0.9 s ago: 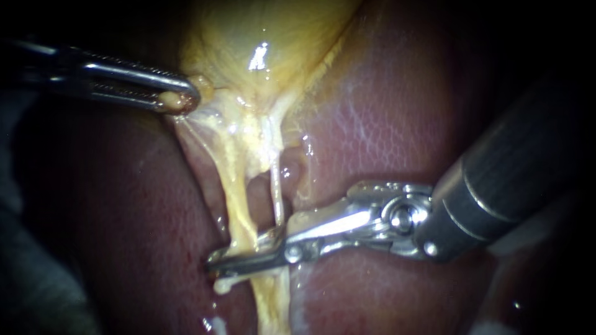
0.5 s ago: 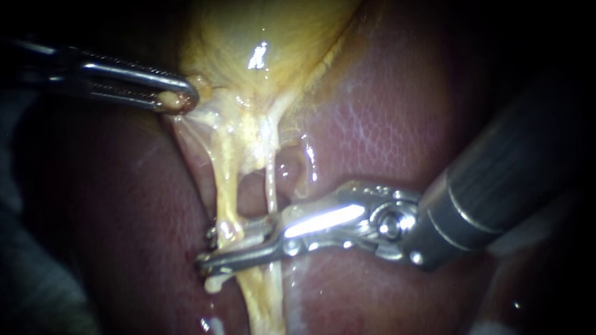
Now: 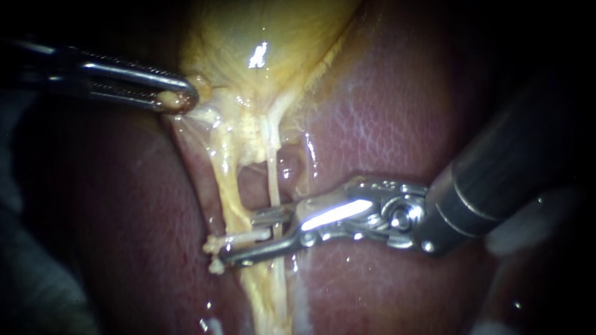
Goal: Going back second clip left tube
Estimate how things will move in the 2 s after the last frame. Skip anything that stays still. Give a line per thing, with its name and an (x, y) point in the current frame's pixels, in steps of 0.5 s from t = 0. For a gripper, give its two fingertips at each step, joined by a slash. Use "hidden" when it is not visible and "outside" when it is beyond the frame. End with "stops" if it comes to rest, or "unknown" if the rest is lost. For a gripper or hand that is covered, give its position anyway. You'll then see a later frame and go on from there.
white surgical clip: (235, 240) (236, 239) (243, 241) (251, 243) (257, 245)
white surgical clip: (239, 260) (239, 259) (247, 261) (254, 263) (260, 264)
yellow gallbladder: (264, 60) (264, 60) (269, 60) (274, 61) (278, 61)
thick yellow duct: (240, 237) (240, 237) (248, 239) (256, 241) (263, 243)
thin white artery: (276, 221) (276, 221) (282, 224) (289, 227) (294, 229)
left gripper: (197, 92)/(189, 107) (196, 92)/(188, 107) (210, 97)/(202, 112) (224, 101)/(217, 116) (236, 105)/(228, 120)
right gripper: (228, 221)/(222, 260) (291, 194)/(290, 249) (315, 183)/(315, 241) (340, 172)/(340, 233) (360, 163)/(360, 226)

